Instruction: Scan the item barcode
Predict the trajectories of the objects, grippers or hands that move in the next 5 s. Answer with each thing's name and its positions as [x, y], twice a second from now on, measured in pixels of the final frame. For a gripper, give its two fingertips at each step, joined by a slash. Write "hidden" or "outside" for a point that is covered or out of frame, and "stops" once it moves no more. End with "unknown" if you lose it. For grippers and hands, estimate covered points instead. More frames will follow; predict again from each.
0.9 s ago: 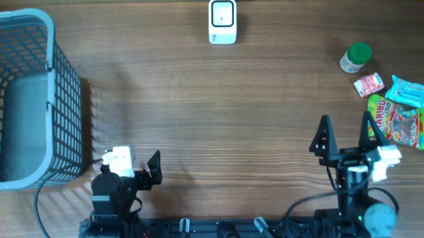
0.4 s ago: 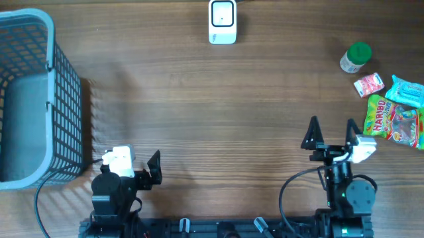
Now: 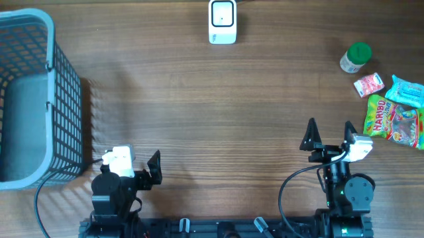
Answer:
robot's left gripper: [125, 154]/[157, 153] [125, 154]/[157, 153] [118, 129]/[153, 132] [119, 125]/[154, 128] stops

